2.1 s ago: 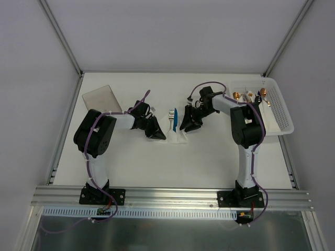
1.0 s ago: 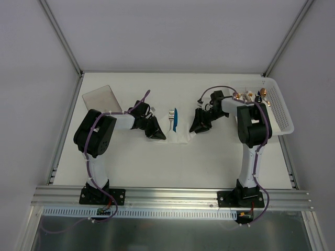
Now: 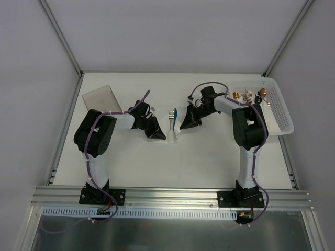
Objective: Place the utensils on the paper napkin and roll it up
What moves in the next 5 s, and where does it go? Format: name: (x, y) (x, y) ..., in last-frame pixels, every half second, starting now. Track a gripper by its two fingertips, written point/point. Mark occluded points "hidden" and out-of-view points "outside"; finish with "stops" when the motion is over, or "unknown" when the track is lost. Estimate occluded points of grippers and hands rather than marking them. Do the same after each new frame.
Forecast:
robot's left gripper: (165, 138)/(166, 137) (165, 138)/(166, 137) (165, 138)/(166, 137) (163, 136)/(165, 135) (162, 132)/(164, 131) (162, 133)/(164, 132) (164, 130)/(166, 130) (165, 134)/(166, 133) stops
robot's right gripper: (181, 129)/(181, 129) (173, 127)/(173, 127) (169, 128)/(169, 128) (167, 129)/(167, 129) (165, 127)/(165, 127) (163, 128)/(163, 128) (163, 129)/(163, 129) (162, 129)/(163, 129) (162, 122)/(164, 125) (169, 122)/(169, 122) (168, 126)/(168, 126)

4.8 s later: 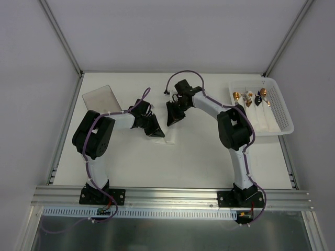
robot's right gripper: (168, 125)/(168, 125) (168, 128)/(168, 128) (167, 129)/(167, 129) (167, 129)/(167, 129) (168, 129)/(168, 129) (171, 127)/(172, 127) (171, 130)/(171, 129) (174, 125)/(175, 126) (173, 128)/(174, 129) (171, 125)/(172, 126) (172, 130)/(173, 130)

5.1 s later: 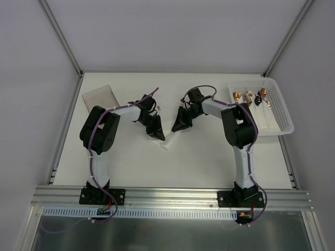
robot's left gripper: (163, 140)/(164, 139) (160, 136)/(163, 135) (142, 128)/(148, 125) (143, 126)/(149, 123) (149, 125)/(154, 123) (151, 127)/(152, 126) (161, 125)/(161, 125) (169, 136)/(169, 135) stops

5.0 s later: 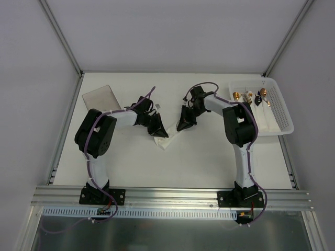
white paper napkin: (169, 134) (172, 136) (175, 139) (178, 141) (180, 143) (173, 142) (170, 140) stops
silver fork: (172, 133) (174, 134) (177, 137) (180, 138) (181, 139) (174, 138) (170, 135) (167, 135) stops
blue knife: hidden hidden hidden (181, 138) (182, 139) (176, 138) (172, 135) (169, 135) stops
robot's left gripper: (168, 137)/(168, 136) (173, 137)/(173, 137) (179, 147)/(179, 147) (183, 151)/(183, 151) (184, 151)/(184, 151) (179, 148)/(179, 148) (176, 145)/(176, 145) (173, 143)/(173, 143) (174, 139)/(174, 138) (171, 135)/(171, 135) (171, 135)/(171, 135)
robot's right gripper: (178, 130)/(178, 130) (179, 132)/(179, 132) (180, 134)/(180, 134) (184, 135)/(184, 135) (193, 132)/(194, 133) (192, 137)/(192, 137) (188, 136)/(188, 136) (183, 136)/(183, 136) (179, 133)/(179, 133) (172, 138)/(172, 138) (166, 141)/(166, 141)

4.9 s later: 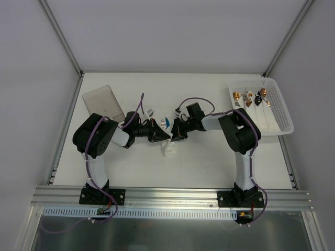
silver fork: (166, 135) (166, 135) (165, 136) (169, 135) (176, 133) stops
blue knife: (169, 135) (169, 135) (169, 135) (172, 135) (179, 134) hidden hidden (181, 134) (181, 134) hidden hidden
robot's left gripper: (170, 136)/(170, 136) (173, 137)/(174, 137) (170, 145)/(170, 144) (172, 147)/(172, 147) (172, 144)/(172, 144) (170, 143)/(171, 143) (170, 144)/(170, 144) (170, 144)/(170, 144) (170, 144)/(170, 144) (170, 144)/(170, 144) (172, 137)/(173, 137)
robot's right gripper: (167, 141)/(167, 141) (166, 141)/(166, 141) (167, 141)/(167, 141) (171, 141)/(171, 141) (177, 137)/(177, 137) (179, 128)/(179, 128) (178, 133)/(179, 134) (184, 130)/(184, 131) (181, 133)/(181, 133) (178, 133)/(178, 133) (178, 134)/(178, 134)

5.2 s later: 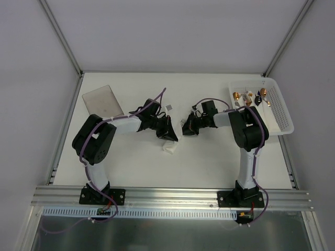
white paper napkin: (174, 139) (177, 140) (180, 141) stops
silver fork: (177, 134) (179, 136) (181, 137) (181, 137) (182, 137) (182, 138) (183, 139) (183, 139) (183, 139) hidden hidden
robot's left gripper: (178, 140)/(178, 140) (185, 148)/(186, 148) (187, 149)/(187, 149) (188, 151)/(188, 151) (188, 151)/(188, 151) (186, 152)/(188, 151) (175, 152)/(179, 151) (176, 154)/(177, 154) (179, 156)/(179, 156) stops
robot's right gripper: (178, 134)/(178, 134) (178, 136)/(178, 136) (180, 136)/(180, 136) (193, 128)/(193, 129) (184, 137)/(184, 137) (185, 143)/(185, 143) (185, 145)/(185, 145) (185, 145)/(185, 145) (184, 142)/(184, 142) (182, 145)/(182, 145) (182, 147)/(183, 147)

